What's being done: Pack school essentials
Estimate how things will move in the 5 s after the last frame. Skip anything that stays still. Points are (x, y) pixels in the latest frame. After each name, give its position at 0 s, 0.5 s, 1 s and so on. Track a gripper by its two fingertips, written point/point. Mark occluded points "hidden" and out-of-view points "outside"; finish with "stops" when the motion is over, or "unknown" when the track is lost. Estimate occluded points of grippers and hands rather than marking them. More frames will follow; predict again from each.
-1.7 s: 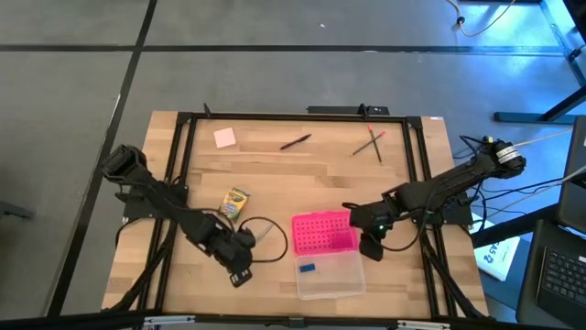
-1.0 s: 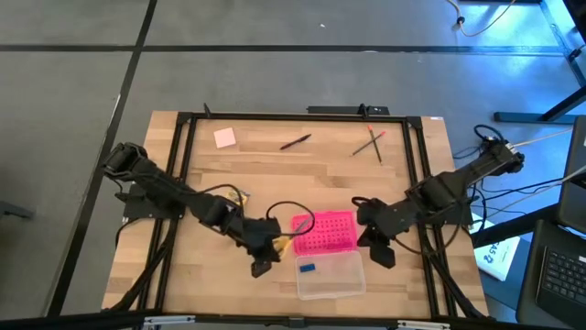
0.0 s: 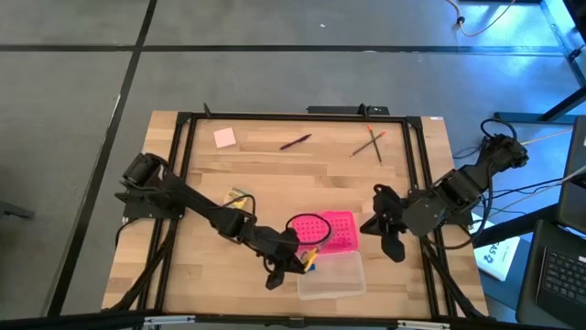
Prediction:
yellow-handled scissors: (314, 252) (315, 260) (312, 265) (307, 269) (304, 275) (303, 279) (303, 279) (303, 279) (303, 279) (305, 273) (307, 269)
clear pencil case with pink lid: (327, 254) (327, 254) (325, 255) (318, 257) (313, 258) (312, 258) (312, 258) (312, 258) (312, 258) (314, 253) (315, 249)
small blue eraser: (307, 268) hidden hidden hidden hidden (290, 268) (290, 268) (290, 268) (290, 268) (293, 264) (294, 260)
robot's left gripper: (304, 273)/(304, 273) (307, 279)/(307, 279) (301, 282)/(301, 283) (291, 284)/(291, 284) (291, 282)/(290, 285) (291, 280)/(291, 283) (292, 251)/(292, 254) (265, 211)/(266, 213) (254, 207)/(256, 209) (253, 205)/(254, 207) (244, 205)/(246, 206)
robot's right gripper: (361, 232)/(361, 230) (360, 231)/(361, 229) (360, 231)/(360, 229) (360, 231)/(360, 229) (360, 231)/(360, 229) (360, 231)/(360, 229) (356, 232)/(356, 230) (345, 231)/(345, 229) (335, 232)/(335, 231) (326, 221)/(326, 219) (322, 212)/(322, 210)

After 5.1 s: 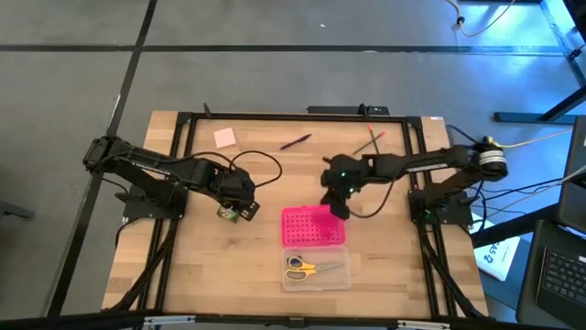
robot's left gripper: (243, 205)/(245, 206) (240, 212)/(242, 213) (236, 210)/(238, 211) (218, 209)/(220, 210) (216, 205)/(224, 212) (218, 201)/(235, 213) (222, 198)/(239, 209) (226, 199)/(242, 212) stops
robot's right gripper: (321, 204)/(321, 203) (321, 190)/(321, 188) stops

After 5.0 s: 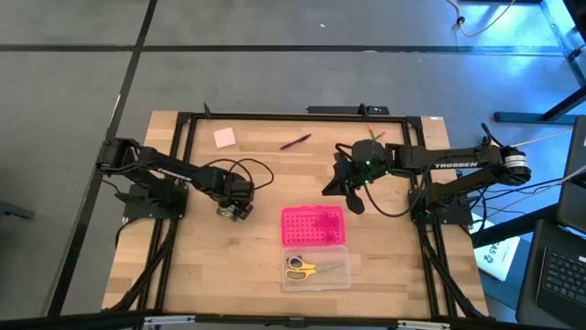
yellow crayon box: (233, 204) (249, 207) (266, 215) (280, 229) (293, 244) (304, 256) (304, 259) stops
robot's left gripper: (228, 202)/(240, 211) (247, 203)/(258, 213) (265, 218)/(269, 232) (278, 234)/(279, 251) (302, 242)/(300, 260) (306, 251)/(303, 269) (306, 252)/(302, 270) stops
robot's right gripper: (323, 194)/(322, 193) (323, 194)/(322, 193) (323, 194)/(322, 193) (338, 218)/(336, 217) (351, 215)/(350, 213) stops

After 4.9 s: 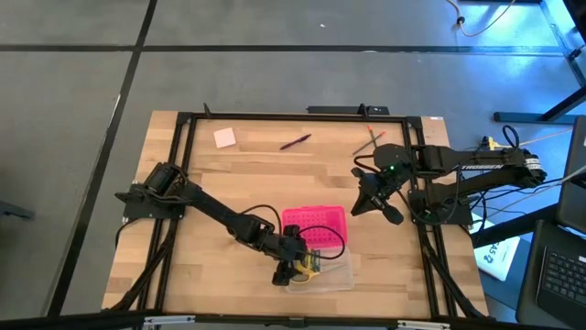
clear pencil case with pink lid: (317, 249) (317, 249) (317, 249) (317, 249) (317, 248) (318, 250) (321, 260) (321, 260) (322, 260) (322, 257) (319, 249)
yellow crayon box: (303, 262) (305, 264) (306, 266) (306, 266) (306, 265) (306, 267) (309, 280) (309, 280) (309, 279) (310, 277) (311, 270)
robot's left gripper: (305, 255)/(301, 273) (305, 251)/(301, 275) (299, 225)/(298, 247) (293, 218)/(294, 238) (294, 210)/(296, 229) (299, 210)/(299, 230) (304, 221)/(298, 241) (304, 224)/(297, 244) (302, 225)/(298, 245) (291, 222)/(289, 242) (279, 207)/(280, 229)
robot's right gripper: (352, 215)/(351, 214) (352, 215)/(351, 214) (352, 215)/(351, 214) (352, 215)/(351, 214) (352, 215)/(351, 213) (352, 215)/(351, 214) (352, 215)/(351, 214) (354, 232)/(354, 231) (344, 237)/(344, 235) (341, 231)/(340, 229) (328, 213)/(328, 212)

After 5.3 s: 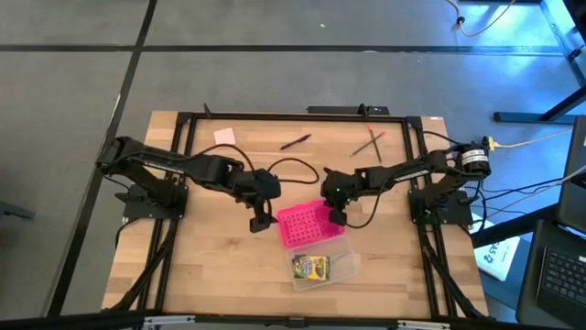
yellow-handled scissors: (315, 266) (316, 254) (316, 243) stops
clear pencil case with pink lid: (317, 244) (316, 233) (316, 223) stops
yellow crayon box: (311, 267) (312, 256) (313, 245) stops
small blue eraser: (299, 258) (300, 248) (301, 238) stops
robot's left gripper: (276, 199)/(277, 222) (274, 201)/(276, 225) (272, 198)/(275, 221) (270, 165)/(279, 185) (258, 134)/(272, 147) (271, 134)/(280, 149) (275, 135)/(285, 150) (280, 139)/(287, 155) (284, 141)/(291, 156) stops
robot's right gripper: (324, 205)/(325, 204) (322, 193)/(322, 192) (321, 180)/(321, 179) (326, 172)/(326, 170) (330, 173)/(330, 172) (330, 173)/(330, 171) (331, 164)/(331, 163) stops

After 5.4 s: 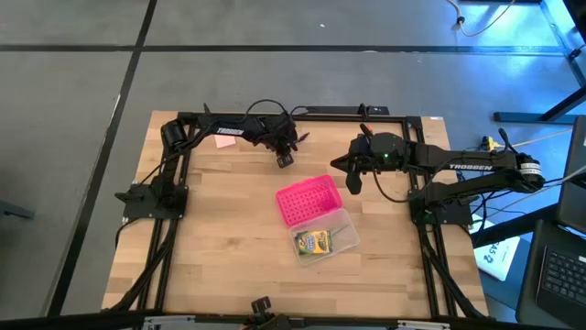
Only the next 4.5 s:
dark purple pen: (296, 141) (295, 143) (295, 144) (293, 145) (293, 158) (298, 178) (301, 200) (308, 212) (313, 219) (316, 223)
robot's left gripper: (287, 147)/(289, 151) (288, 148)/(288, 149) (287, 149)/(287, 149) (282, 149)/(282, 150) (281, 159)/(281, 160) (285, 183)/(285, 184) (288, 207)/(288, 208) (296, 220)/(297, 221) (300, 224)/(300, 225) (302, 228)/(303, 229)
robot's right gripper: (331, 164)/(331, 162) (331, 164)/(331, 162) (330, 170)/(330, 169) (330, 175)/(330, 173) (331, 171)/(331, 169) (333, 181)/(333, 179) (343, 199)/(342, 197) (353, 211)/(353, 210) stops

